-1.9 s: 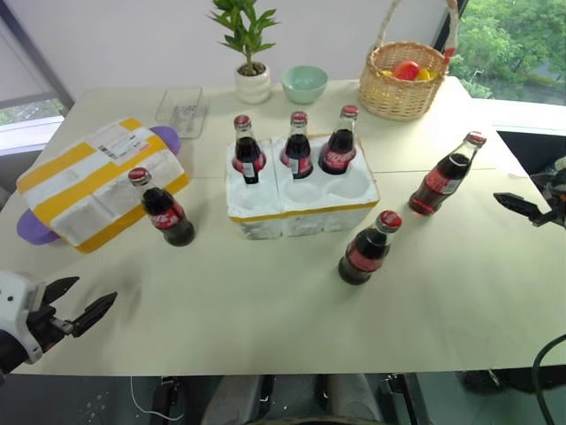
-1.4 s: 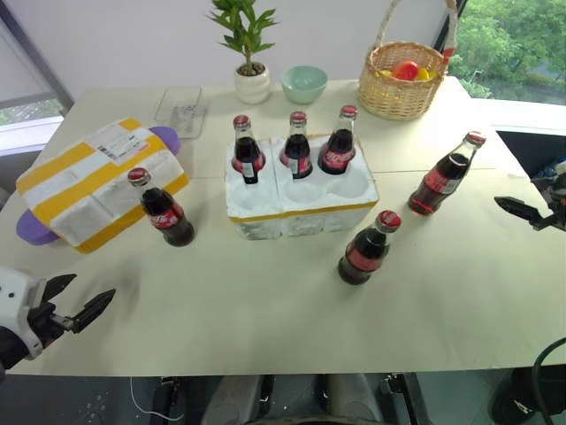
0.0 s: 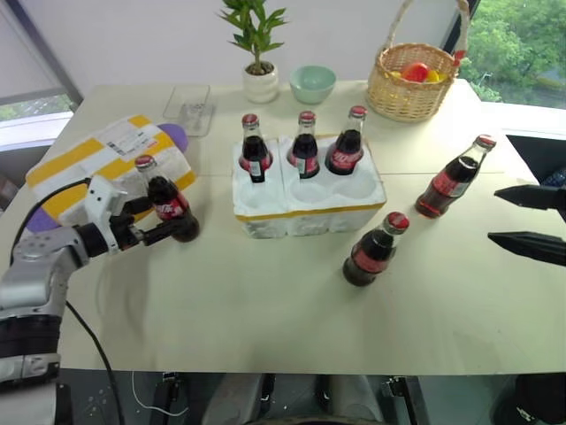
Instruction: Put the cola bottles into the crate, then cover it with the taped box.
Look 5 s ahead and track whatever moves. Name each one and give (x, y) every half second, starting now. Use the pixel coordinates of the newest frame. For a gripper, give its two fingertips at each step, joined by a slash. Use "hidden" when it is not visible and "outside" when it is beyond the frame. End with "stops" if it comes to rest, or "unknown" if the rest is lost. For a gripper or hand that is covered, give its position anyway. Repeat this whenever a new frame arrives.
glass cola bottle: (169, 202) (172, 206) (172, 205) (219, 165) (254, 157) (256, 178) stops
glass cola bottle: (371, 251) (371, 251) (371, 251) (371, 251) (371, 251) (371, 251) (371, 251) (371, 251) (371, 251) (379, 238) (371, 186)
left gripper: (164, 197)/(188, 222) (168, 196)/(194, 220) (173, 199)/(195, 214) (221, 161)/(240, 186) (258, 153)/(272, 184) (258, 163)/(267, 199) (233, 197)/(228, 242) (233, 210)/(227, 257) (239, 211)/(234, 257) (241, 205)/(238, 252) (239, 191)/(240, 238)
right gripper: (487, 235)/(493, 193) (480, 228)/(489, 189) (469, 224)/(479, 187) (463, 226)/(477, 190) (459, 225)/(476, 192) (448, 221)/(467, 189) (416, 242)/(440, 208) (385, 268)/(405, 233) (359, 269)/(384, 239) (356, 252)/(386, 227) (333, 205)/(369, 180)

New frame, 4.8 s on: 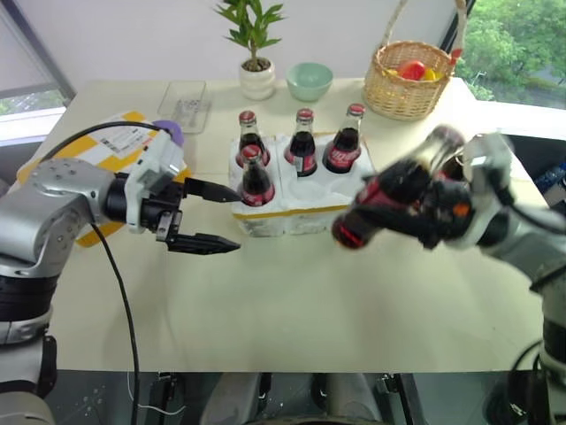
glass cola bottle: (394, 190) (336, 180) (304, 175) (309, 177) stops
glass cola bottle: (448, 179) (448, 179) (448, 179) (448, 179) (448, 179) (448, 179) (450, 180) (437, 147) (384, 139) (354, 167) (354, 174)
left gripper: (243, 198)/(241, 246) (232, 181)/(239, 225) (229, 171)/(241, 214) (241, 174)/(250, 218) (252, 172)/(258, 217) (252, 173)/(259, 219) (248, 175)/(256, 221) (247, 175)/(255, 220) (243, 175)/(253, 220) (239, 173)/(250, 218) (148, 189)/(176, 224)
right gripper: (351, 209)/(389, 184) (306, 199)/(338, 174) (297, 195)/(323, 168) (351, 202)/(376, 176) (431, 211)/(471, 202) (431, 188)/(467, 183) (423, 176)/(456, 171) (396, 145)/(431, 139) (344, 148)/(377, 135) (322, 175)/(349, 152) (362, 172)/(382, 143)

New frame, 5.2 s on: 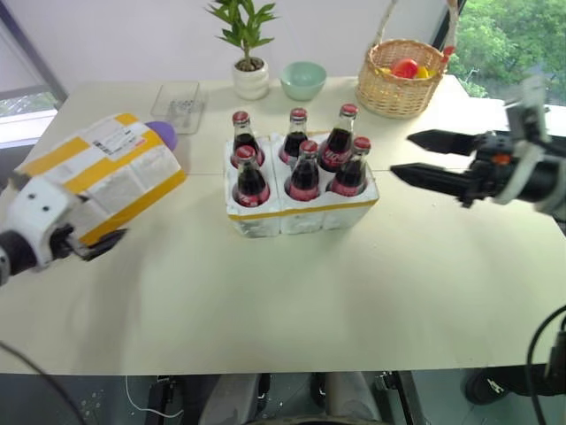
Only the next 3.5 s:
white foam box with yellow tape: (104, 181) (104, 181) (104, 181) (114, 153) (145, 95) (261, 71) (314, 115) (310, 145)
left gripper: (88, 199)/(127, 229) (42, 215)/(67, 237) (42, 204)/(64, 224) (46, 189)/(56, 198) (56, 123)/(65, 134) (146, 73)/(150, 85) (213, 96)/(214, 109) (216, 135)/(217, 148)
right gripper: (390, 168)/(407, 137) (401, 186)/(409, 143) (418, 191)/(424, 144) (429, 185)/(436, 140) (438, 193)/(447, 150) (433, 194)/(444, 155) (429, 191)/(443, 156) (429, 190)/(444, 156)

